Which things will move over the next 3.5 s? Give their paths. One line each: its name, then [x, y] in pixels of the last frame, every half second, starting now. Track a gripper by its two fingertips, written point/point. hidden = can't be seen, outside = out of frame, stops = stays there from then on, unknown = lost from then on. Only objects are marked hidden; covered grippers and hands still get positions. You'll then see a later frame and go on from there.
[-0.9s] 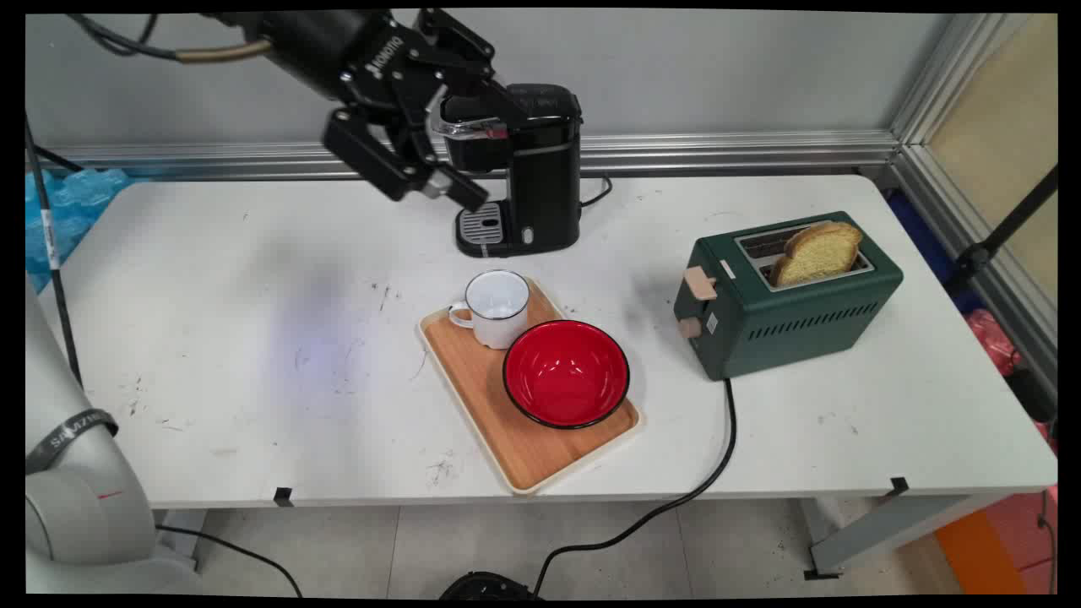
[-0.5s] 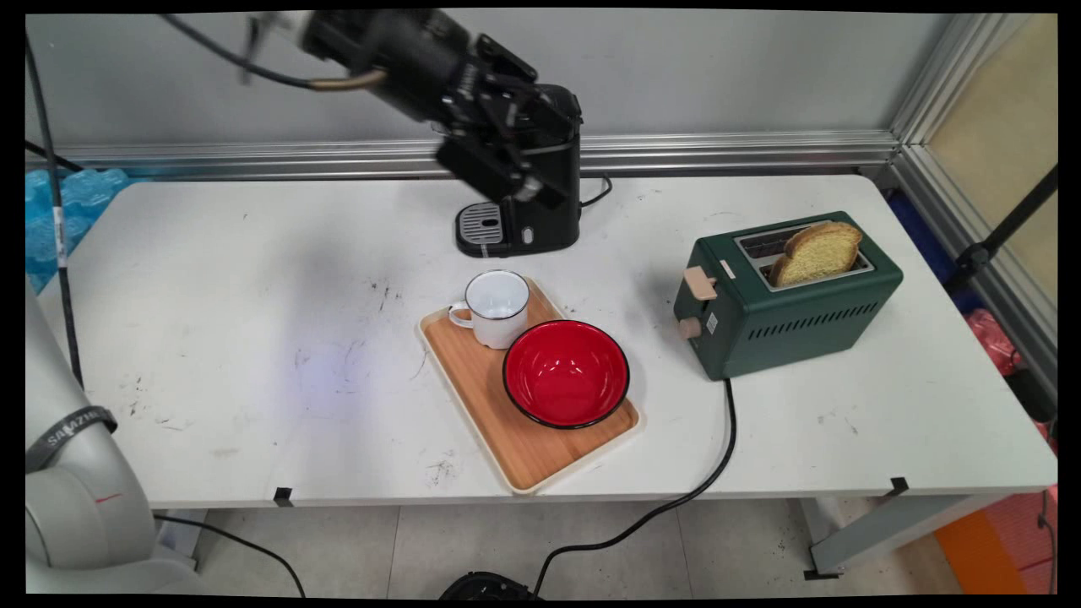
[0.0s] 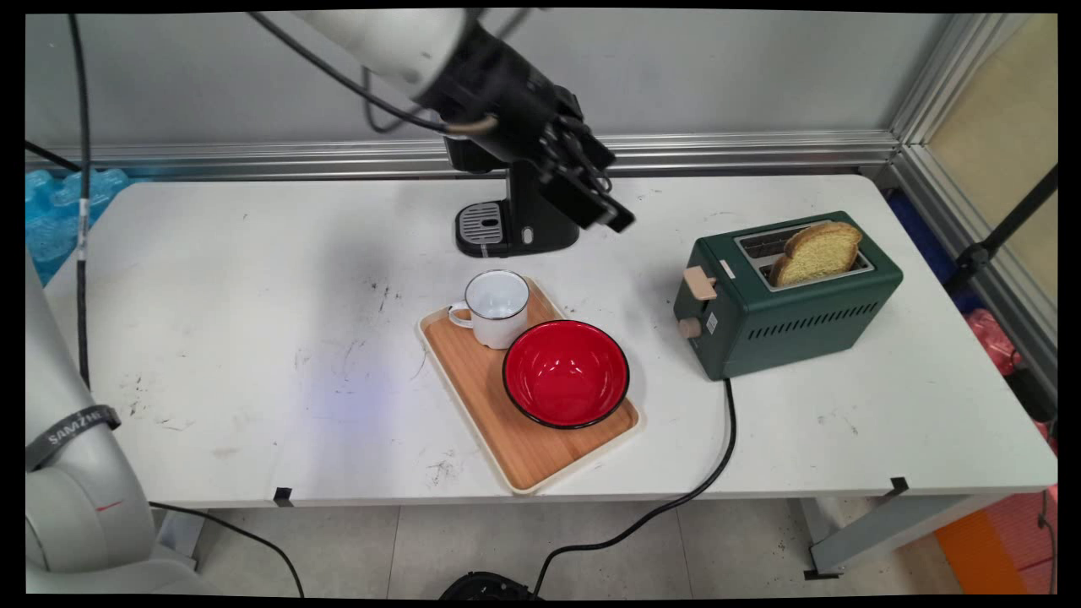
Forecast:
beige toaster lever: [699, 282] [699, 282] [699, 282] [699, 282] [701, 285] [700, 292] [697, 303] [694, 309]
robot gripper: [625, 221]/[608, 162] [668, 245]/[644, 202] [685, 254]/[672, 232] [696, 264]/[690, 257] [697, 277]/[692, 270] [701, 289]/[695, 282] [699, 299]/[692, 292] [696, 307]/[691, 301]

